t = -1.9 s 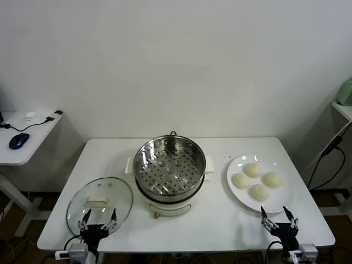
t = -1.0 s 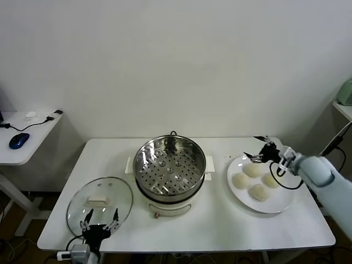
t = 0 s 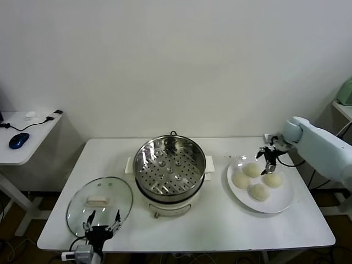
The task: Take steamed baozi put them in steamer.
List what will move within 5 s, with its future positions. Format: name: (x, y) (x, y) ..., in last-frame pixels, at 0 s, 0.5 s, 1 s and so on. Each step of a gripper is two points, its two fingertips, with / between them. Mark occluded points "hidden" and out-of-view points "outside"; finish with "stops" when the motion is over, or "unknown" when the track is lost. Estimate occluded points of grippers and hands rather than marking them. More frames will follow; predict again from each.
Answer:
white baozi: (252, 170) (251, 169) (249, 166) (248, 150) (194, 129) (177, 146) (170, 152) (168, 154) stops
robot's right gripper: (257, 161)/(260, 178) (254, 163)/(256, 178) (253, 162)/(254, 175) (236, 133)/(240, 146) (178, 130)/(193, 140) (166, 148)/(183, 151) (162, 152)/(178, 154) (161, 148)/(181, 151) (209, 130)/(226, 143) (246, 162)/(254, 180) (244, 171)/(248, 189)

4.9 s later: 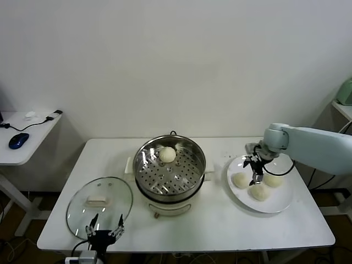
white baozi: (241, 180) (241, 179) (240, 178) (209, 154) (182, 138) (170, 151) (159, 164) (154, 169) stops
white baozi: (260, 192) (260, 192) (260, 192) (260, 192) (260, 192) (260, 192) (260, 192) (260, 192) (260, 192) (260, 192) (252, 178)
robot's left gripper: (98, 214)/(122, 214) (98, 214)/(122, 214) (98, 214)/(122, 214) (100, 211)/(124, 211) (100, 208)/(123, 208) (101, 208)/(124, 208) (101, 208)/(125, 208) (101, 207)/(124, 207) (100, 208)/(124, 209) stops
robot's right gripper: (245, 169)/(249, 187) (242, 171)/(245, 188) (243, 168)/(245, 183) (223, 132)/(226, 148) (170, 137)/(172, 155) (158, 156)/(159, 173) (154, 156)/(156, 176) (199, 142)/(204, 161) (258, 171)/(264, 191) (263, 181)/(267, 200) (259, 184)/(263, 198)

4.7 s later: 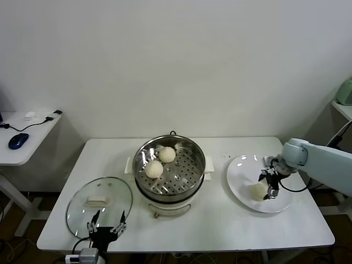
white baozi: (260, 192) (246, 169) (233, 146) (186, 165) (173, 180) (170, 186) stops
white baozi: (272, 179) (272, 179) (272, 179) (272, 179) (272, 179) (272, 179) (272, 179) (272, 179) (272, 179) (271, 179) (267, 163)
robot's right gripper: (260, 182)/(264, 200) (258, 182)/(261, 195) (223, 136)/(231, 149) (170, 162)/(187, 168) (164, 185)/(181, 186) (163, 177)/(185, 180) (226, 134)/(242, 149) (268, 155)/(277, 173) (273, 168)/(279, 185) (272, 171)/(277, 187) (269, 159)/(273, 173)

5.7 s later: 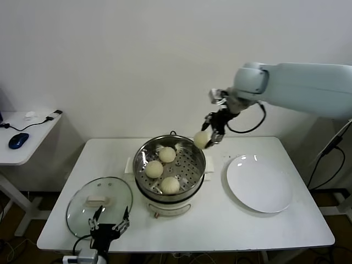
white baozi: (202, 140) (194, 153) (186, 166) (185, 168) stops
robot's left gripper: (102, 205)/(127, 206) (101, 206)/(126, 206) (101, 207)/(126, 207) (101, 205)/(125, 205) (94, 201)/(119, 199) (90, 195)/(115, 194) (74, 193)/(100, 195) (81, 197)/(95, 206) (87, 195)/(94, 205) (91, 188)/(96, 198) (92, 192)/(95, 197)
robot's right gripper: (201, 134)/(205, 150) (186, 155)/(189, 171) (185, 159)/(188, 177) (174, 137)/(174, 156) (210, 89)/(197, 104) (253, 121)/(234, 128) (266, 176)/(246, 177) (272, 192)/(251, 191) (277, 200)/(255, 198) (278, 204)/(256, 202) (276, 205)/(255, 204)

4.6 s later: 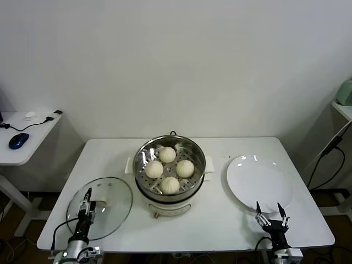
glass lid with white handle: (100, 208) (97, 209) (86, 195) (92, 173) (126, 161) (149, 163) (171, 164) stops
robot's left gripper: (91, 188)/(96, 198) (92, 193)/(94, 196) (79, 187)/(79, 188) (70, 152)/(72, 153) (124, 141)/(125, 142) (162, 140)/(162, 142) (167, 146)/(167, 147) (162, 146)/(163, 147) (162, 144)/(163, 150) (160, 139)/(166, 155) (115, 144)/(137, 156)
robot's right gripper: (277, 205)/(256, 203) (276, 205)/(255, 204) (278, 203)/(256, 202) (279, 199)/(257, 198) (279, 197)/(257, 196) (283, 198)/(261, 197) (285, 199)/(262, 197) (285, 200)/(263, 199) (285, 200)/(262, 198) (283, 201)/(260, 199) (281, 201)/(258, 200)

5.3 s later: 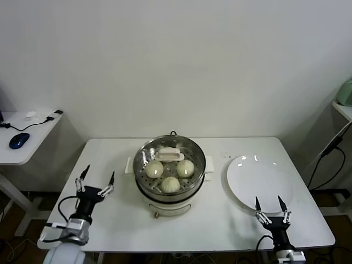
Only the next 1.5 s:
robot's left gripper: (92, 163)/(116, 169) (85, 188)/(108, 189) (91, 194)/(114, 195) (93, 195)/(115, 196)

